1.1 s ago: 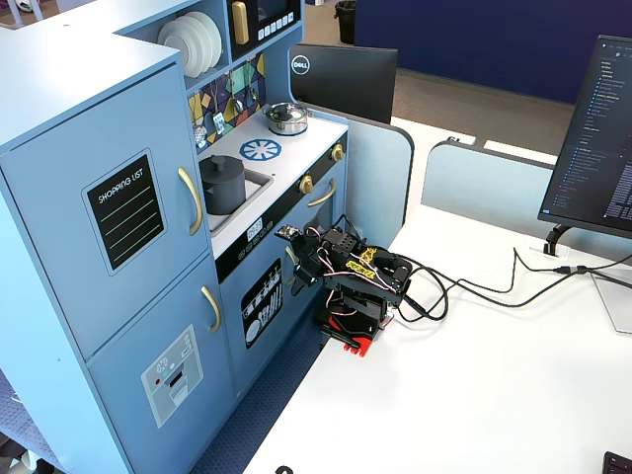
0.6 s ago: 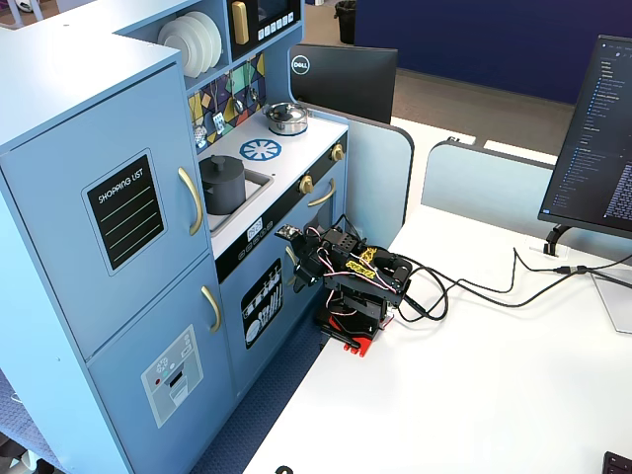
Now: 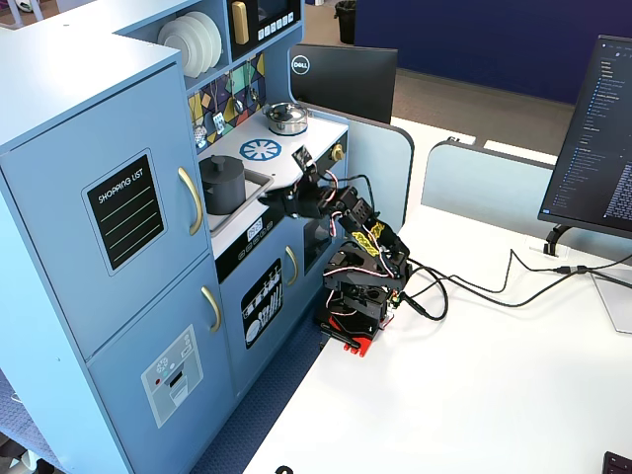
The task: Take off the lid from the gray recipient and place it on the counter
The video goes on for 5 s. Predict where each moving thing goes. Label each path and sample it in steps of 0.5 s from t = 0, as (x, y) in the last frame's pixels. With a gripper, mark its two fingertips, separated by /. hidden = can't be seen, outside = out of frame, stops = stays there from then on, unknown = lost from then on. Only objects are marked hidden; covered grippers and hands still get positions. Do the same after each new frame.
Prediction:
gray round lid: (221, 168) (221, 168) (221, 168) (221, 168) (221, 165) (232, 150) (276, 134) (276, 152) (276, 160) stops
black robot gripper: (258, 199)/(261, 197) (239, 188)/(241, 180) (221, 176)/(222, 164) (208, 173)/(212, 158) (211, 165)/(215, 158) (224, 146)/(229, 141) (270, 129)/(276, 127) (270, 149)/(277, 146) (271, 161)/(279, 156) (280, 172)/(284, 163) (286, 201)/(288, 191)

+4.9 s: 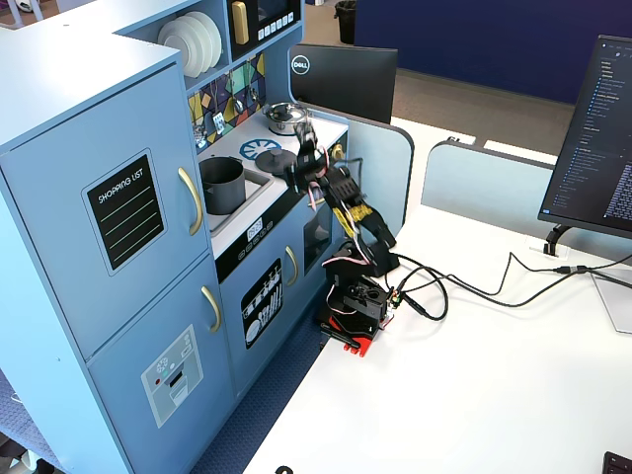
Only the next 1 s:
black robot gripper: (286, 181)/(288, 169) (285, 284)/(288, 281) (293, 295)/(296, 293)

